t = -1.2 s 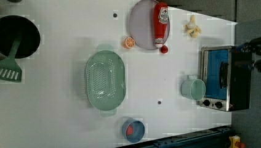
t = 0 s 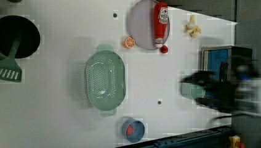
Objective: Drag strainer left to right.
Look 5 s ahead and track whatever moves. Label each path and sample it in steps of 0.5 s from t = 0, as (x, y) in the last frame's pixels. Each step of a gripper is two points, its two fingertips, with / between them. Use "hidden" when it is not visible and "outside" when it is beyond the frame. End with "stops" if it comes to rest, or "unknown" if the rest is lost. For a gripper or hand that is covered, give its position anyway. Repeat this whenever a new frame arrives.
green oval strainer: (106, 81) (106, 81) (106, 81) (108, 82) (109, 83) (116, 83) (129, 82) (146, 80) (159, 78) (169, 78) (175, 79)
black robot gripper: (181, 81)/(195, 100) (120, 92)/(132, 111) (103, 85)/(109, 107) (106, 83)/(111, 104) (109, 81)/(112, 100) (118, 76)/(119, 95) (131, 72)/(132, 91) (146, 72)/(147, 90) (159, 70)/(160, 87) (170, 69)/(171, 86) (176, 72)/(178, 87)

